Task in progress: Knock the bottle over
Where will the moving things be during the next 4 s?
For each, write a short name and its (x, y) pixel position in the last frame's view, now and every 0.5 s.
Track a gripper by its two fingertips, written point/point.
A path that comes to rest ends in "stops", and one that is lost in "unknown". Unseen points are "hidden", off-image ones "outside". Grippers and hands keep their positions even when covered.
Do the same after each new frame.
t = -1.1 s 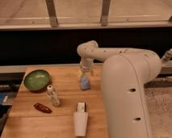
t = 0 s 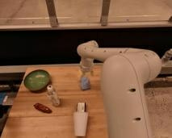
robot's right gripper: (79, 80)/(90, 75) (79, 80)/(90, 75) (83, 79)/(87, 77) (81, 80)/(82, 79) (76, 85)/(77, 85) (73, 92)/(73, 91) (73, 92)/(74, 91) (68, 102)/(69, 101) (61, 107)/(62, 106)

